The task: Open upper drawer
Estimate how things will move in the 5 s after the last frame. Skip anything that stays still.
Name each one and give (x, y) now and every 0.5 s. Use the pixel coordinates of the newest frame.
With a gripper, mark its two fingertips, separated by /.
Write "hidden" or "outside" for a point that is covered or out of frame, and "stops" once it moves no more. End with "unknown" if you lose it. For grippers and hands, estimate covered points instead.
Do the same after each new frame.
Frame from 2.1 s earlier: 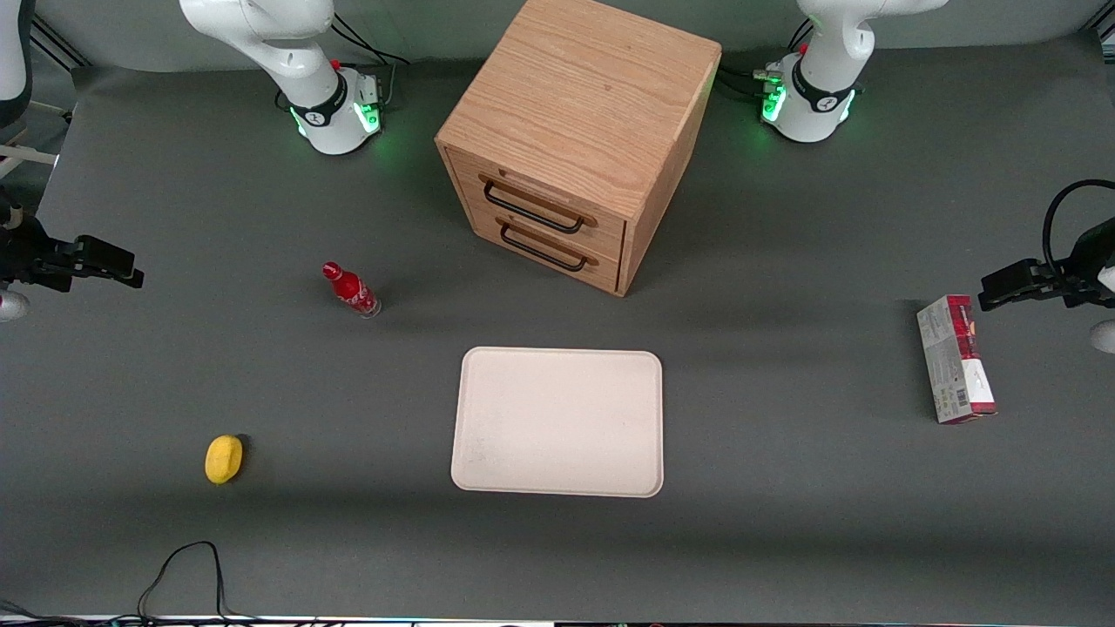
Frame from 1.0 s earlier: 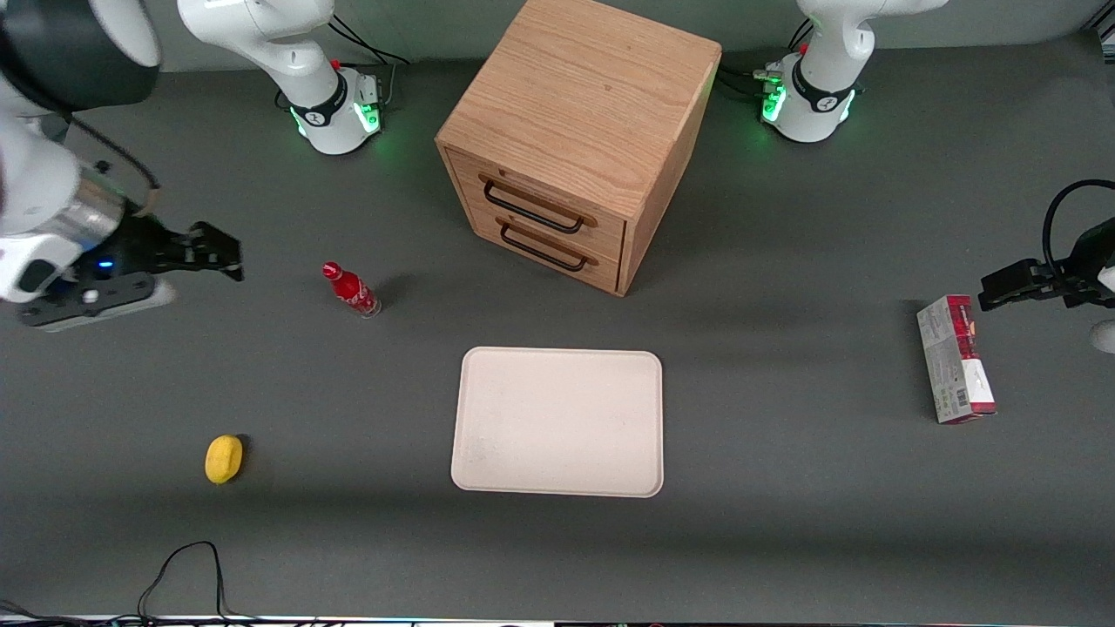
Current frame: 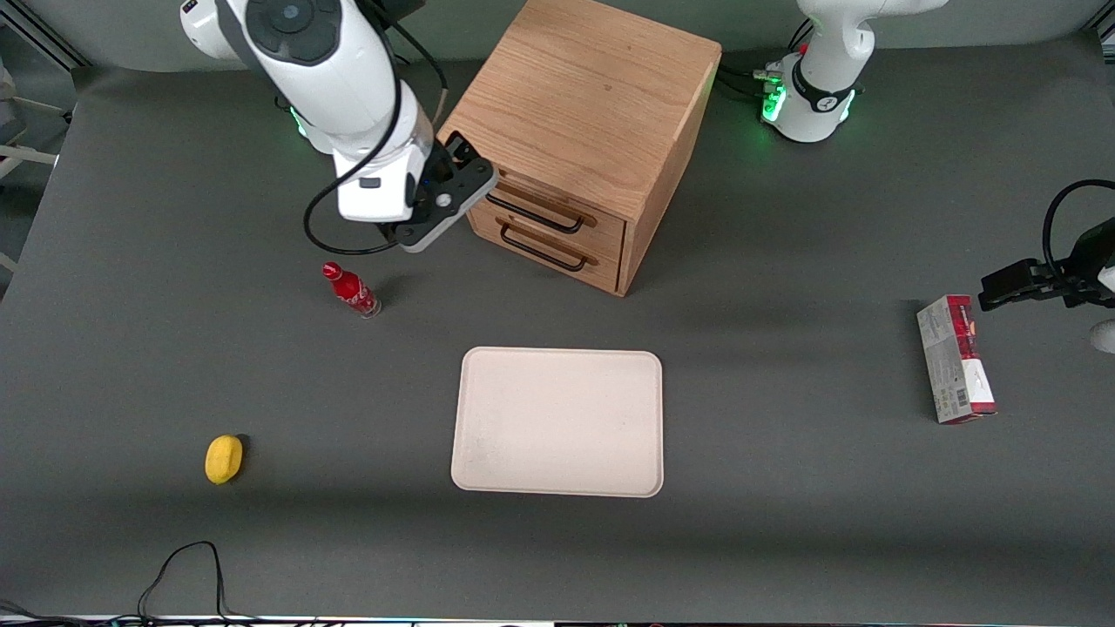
wooden upper drawer with black handle: (571, 134) (571, 134) (571, 134) (571, 134) (571, 134) (571, 134) (571, 134) (571, 134) (568, 140) (558, 159) (546, 183)
gripper: (420, 234)/(470, 191) (480, 211)/(521, 164) (484, 220)/(512, 166) (484, 223)/(509, 166) (492, 234)/(517, 180) (502, 247)/(527, 196) (506, 255)/(530, 206) (508, 263)/(532, 214) (506, 271)/(530, 224) (488, 289)/(515, 242) (474, 311)/(504, 265)

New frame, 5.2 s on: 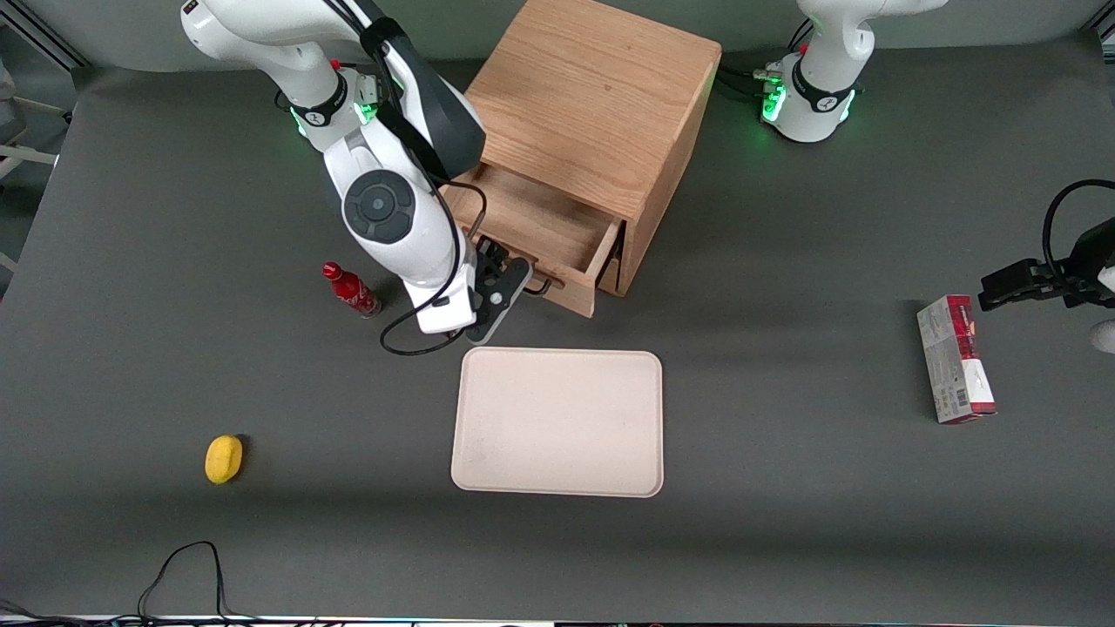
wooden upper drawer with black handle: (542, 190) (531, 210) (520, 231) (509, 251) (503, 263) stops
gripper: (468, 321)/(499, 275) (460, 342)/(493, 297) (436, 376)/(471, 331) (426, 389)/(462, 343) (419, 400)/(455, 353) (411, 407)/(447, 360) (407, 409)/(443, 362) (387, 410)/(429, 359) (283, 377)/(344, 331) (162, 343)/(233, 315) (78, 318)/(146, 302)

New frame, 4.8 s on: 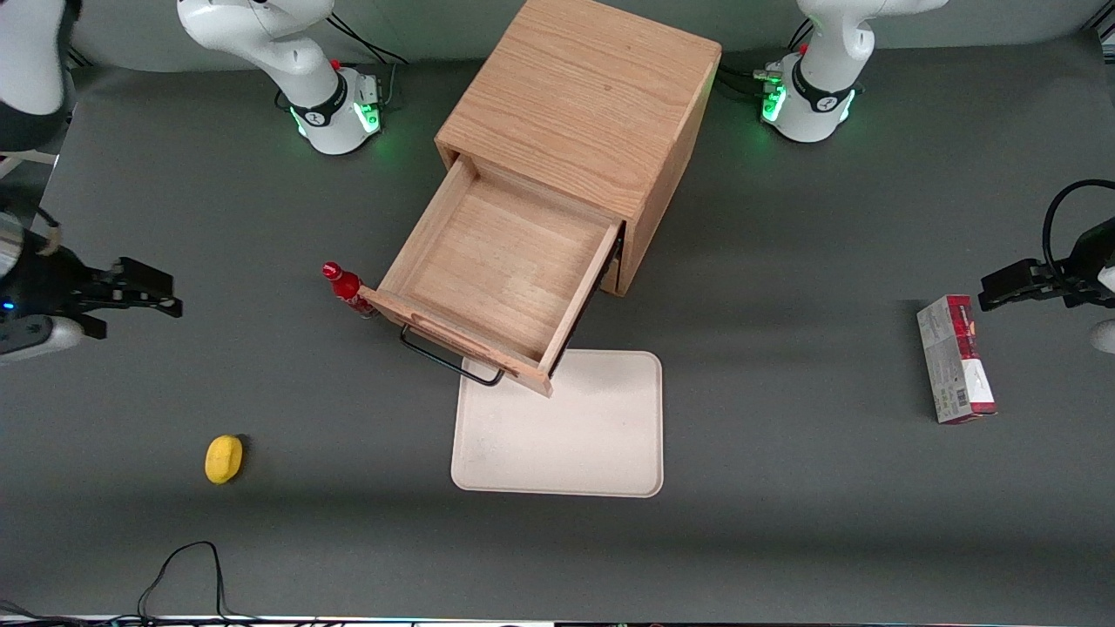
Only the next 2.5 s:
gripper: (110, 332)/(179, 312) (66, 306)/(135, 295) (81, 302)/(147, 292) (75, 301)/(142, 292) (72, 300)/(139, 292) unknown

